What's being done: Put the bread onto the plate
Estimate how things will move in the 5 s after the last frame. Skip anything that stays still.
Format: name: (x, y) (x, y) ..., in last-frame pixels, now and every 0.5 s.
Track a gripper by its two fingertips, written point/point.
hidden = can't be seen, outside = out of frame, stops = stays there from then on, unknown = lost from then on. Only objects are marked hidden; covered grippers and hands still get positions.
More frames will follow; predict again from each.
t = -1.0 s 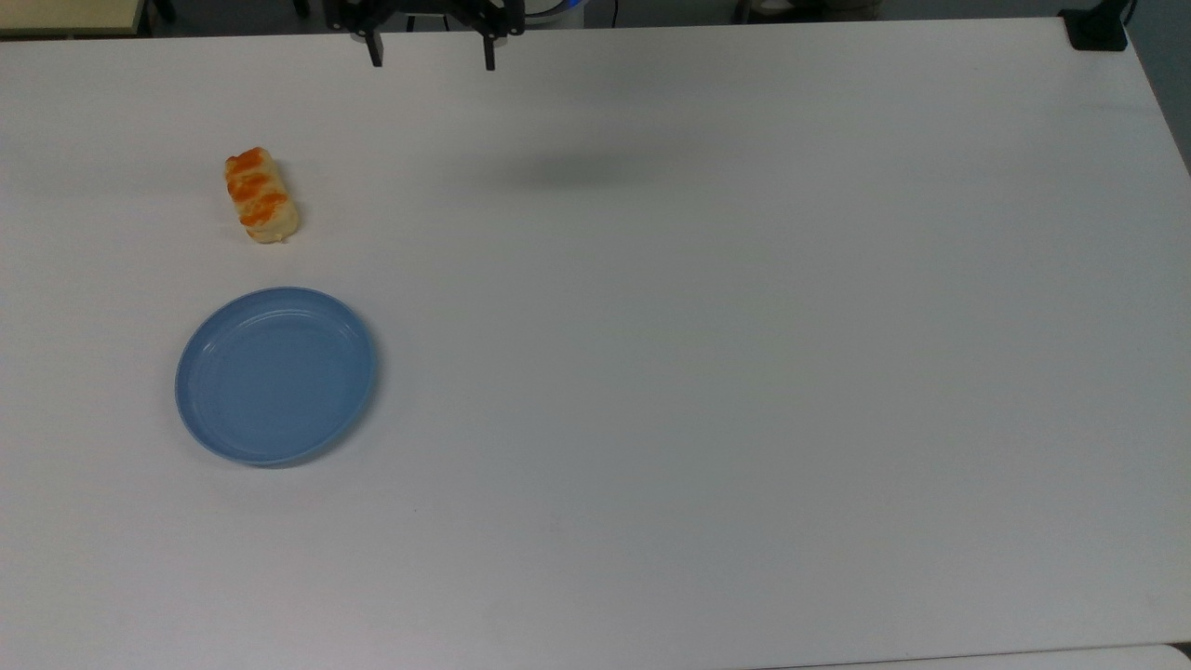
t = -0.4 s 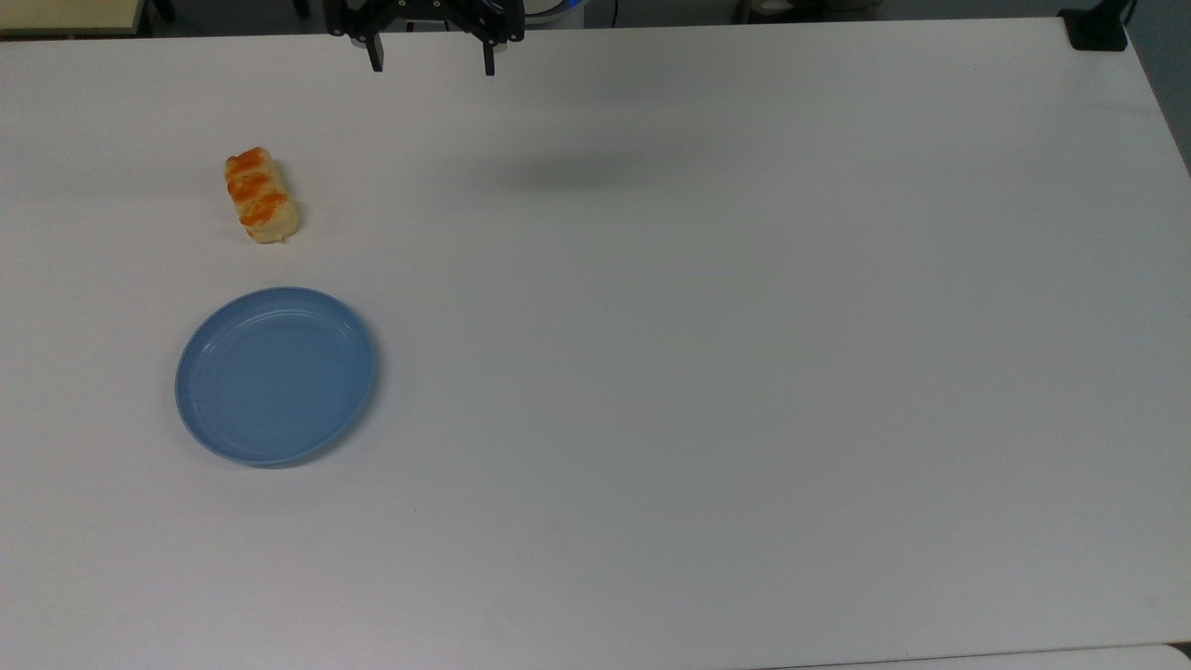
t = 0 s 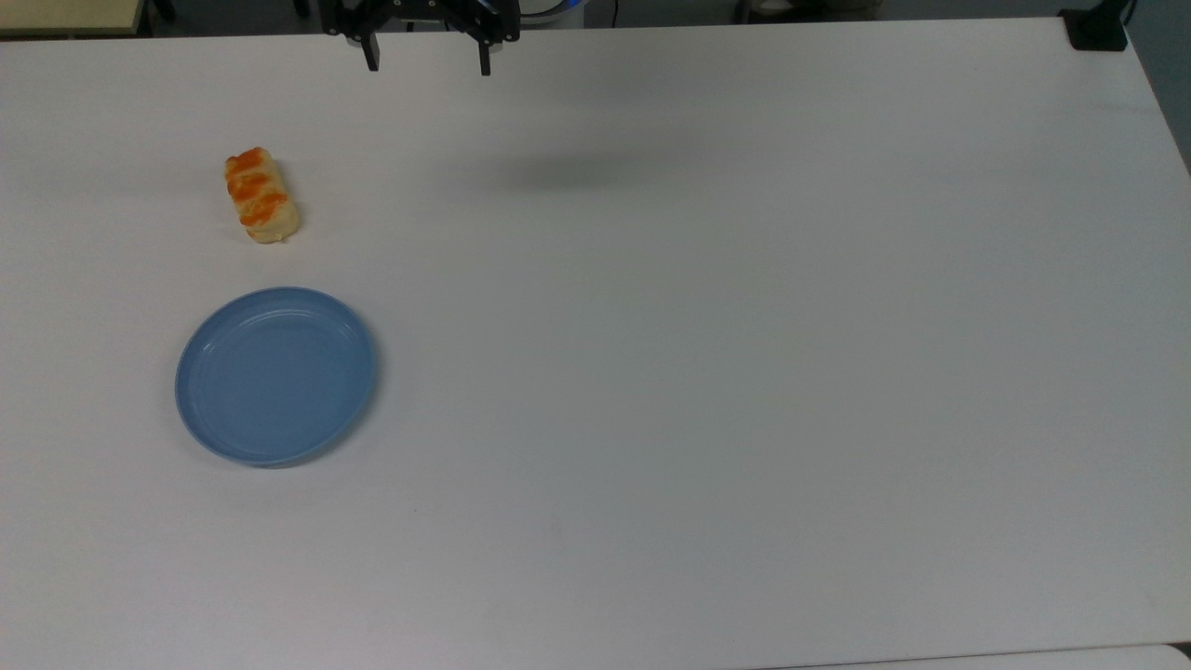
toasted bread: (262, 195) (262, 195) (262, 195) (262, 195) (262, 195) (263, 196) (266, 197) (229, 182) (219, 253) (245, 330) (264, 367)
black two-finger gripper: (374, 69)/(486, 74) (369, 71)/(482, 73) (279, 79)/(388, 71) (226, 133)/(326, 121) (235, 192)/(322, 173) (244, 207)/(314, 191) (256, 203)/(286, 195) (217, 187)/(244, 182) (204, 256)/(233, 253) (227, 332)/(262, 332) (216, 338)/(288, 344)

